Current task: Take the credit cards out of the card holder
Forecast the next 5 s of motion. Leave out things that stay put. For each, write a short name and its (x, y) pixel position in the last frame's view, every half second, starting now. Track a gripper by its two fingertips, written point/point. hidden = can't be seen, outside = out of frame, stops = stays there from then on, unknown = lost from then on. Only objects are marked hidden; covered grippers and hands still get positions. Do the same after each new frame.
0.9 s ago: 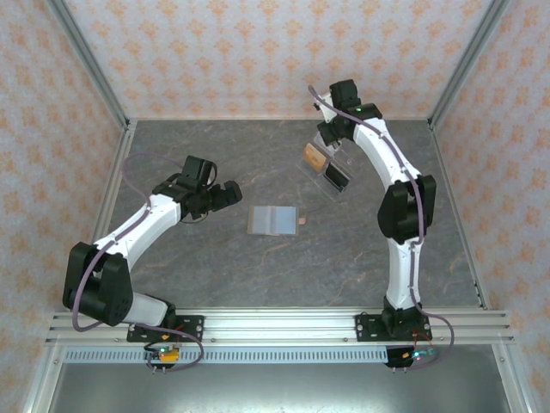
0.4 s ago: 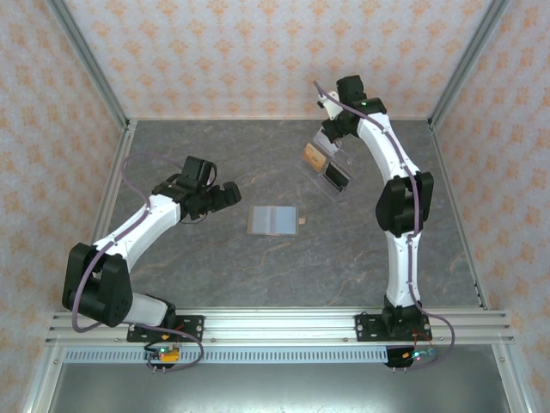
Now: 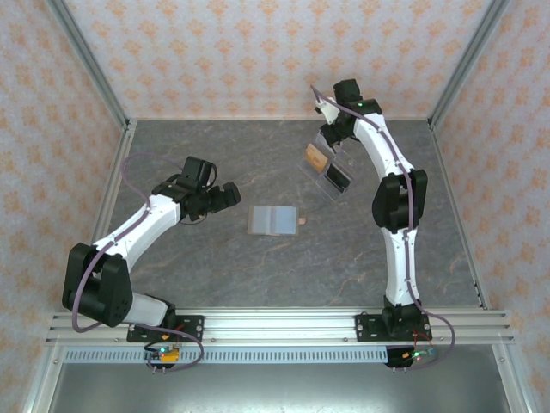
robot's left gripper: (207, 209)/(234, 198) (207, 210)/(234, 199) (207, 210)/(234, 199) (207, 211)/(235, 201) (226, 222)/(247, 215) (246, 225)/(256, 222) (252, 226)/(254, 225) (259, 223)/(260, 223) (247, 219)/(259, 217) (171, 199)/(201, 186) (139, 208)/(170, 195)
robot's right gripper: (330, 136)/(330, 136) (328, 138)/(330, 137) (326, 138)/(332, 135) (329, 136)/(346, 133) (301, 202)/(317, 205) (289, 220)/(300, 223) (288, 222)/(294, 223) (285, 222)/(289, 223) (286, 208)/(299, 211) (352, 168)/(384, 177) (393, 187)/(423, 200)

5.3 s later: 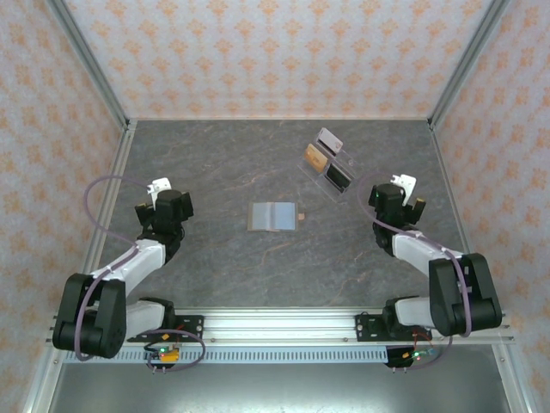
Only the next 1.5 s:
robot's left gripper: (146, 205)/(178, 196) (159, 194)/(190, 189) (165, 196)/(195, 193) (166, 195)/(195, 192)
robot's right gripper: (386, 189)/(416, 200) (374, 188)/(403, 196) stops

